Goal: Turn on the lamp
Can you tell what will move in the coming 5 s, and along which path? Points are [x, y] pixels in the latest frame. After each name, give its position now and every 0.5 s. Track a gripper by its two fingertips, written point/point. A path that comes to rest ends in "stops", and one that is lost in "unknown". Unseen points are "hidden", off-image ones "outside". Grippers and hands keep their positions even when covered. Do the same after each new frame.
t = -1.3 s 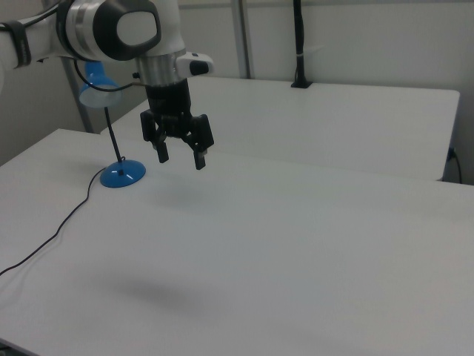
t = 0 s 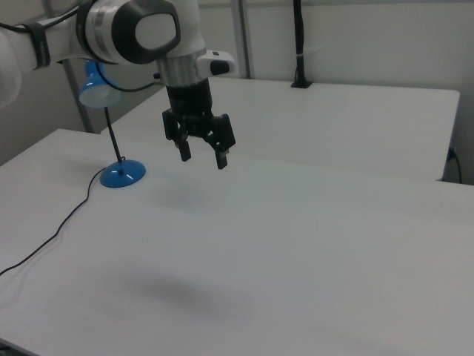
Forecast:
gripper: [221, 167]/[189, 161] [215, 170]/[197, 166] [195, 165]/[195, 165] [176, 156]/[176, 156] [154, 159]/[154, 159] [133, 166]/[132, 166] [124, 170]/[122, 171] [122, 166]/[120, 167] [124, 164]/[122, 164] [122, 167]/[121, 167] [122, 167]/[120, 168]

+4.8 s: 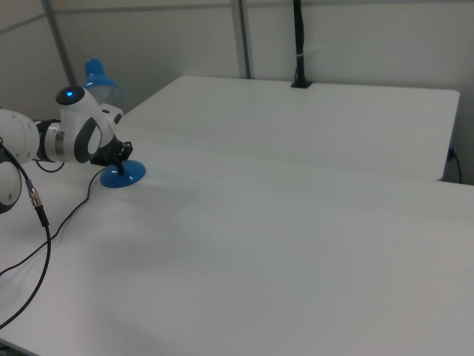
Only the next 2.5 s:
gripper: [122, 167]/[120, 167] [121, 167]/[120, 168] [121, 167]/[120, 168] [121, 166]/[120, 167] [132, 157]/[130, 157] [141, 165]/[137, 165]

